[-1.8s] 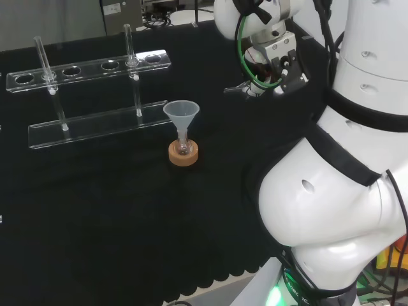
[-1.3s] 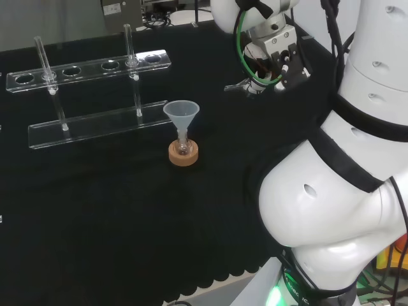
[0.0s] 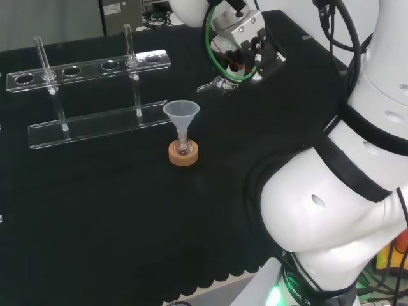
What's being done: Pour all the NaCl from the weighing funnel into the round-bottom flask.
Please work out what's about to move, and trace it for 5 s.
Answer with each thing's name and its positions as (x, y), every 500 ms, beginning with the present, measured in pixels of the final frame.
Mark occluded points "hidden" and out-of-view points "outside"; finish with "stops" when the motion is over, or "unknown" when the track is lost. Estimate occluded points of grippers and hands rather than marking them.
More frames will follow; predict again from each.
glass weighing funnel: (221, 82) (218, 85) (215, 88) (212, 89) (211, 88) (209, 88) (207, 87) (204, 87) (202, 87) (200, 88) (198, 88)
robot's hand: (230, 85) (223, 91) (223, 91) (219, 91) (210, 90) (218, 88) (215, 87) (212, 86) (210, 85) (208, 85) (206, 86)

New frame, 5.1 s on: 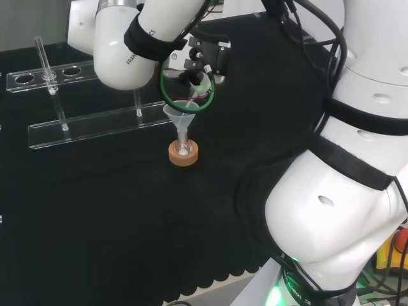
glass weighing funnel: (198, 88) (194, 90) (192, 90) (191, 89) (190, 90) (189, 91) (188, 91) (187, 92) (186, 91) (188, 85) (197, 74)
robot's hand: (205, 86) (201, 86) (199, 84) (201, 81) (199, 79) (198, 79) (199, 77) (198, 75) (197, 73) (198, 72) (205, 68)

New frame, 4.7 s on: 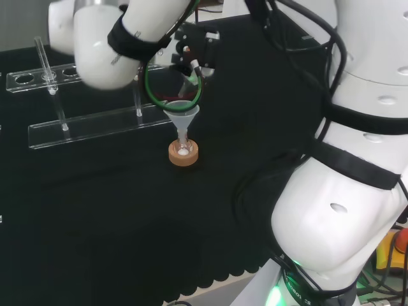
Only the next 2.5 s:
glass weighing funnel: (189, 83) (202, 68) (211, 60) (212, 64) (214, 68) (215, 71)
robot's hand: (200, 69) (212, 64) (232, 55) (237, 56) (227, 72) (227, 71)

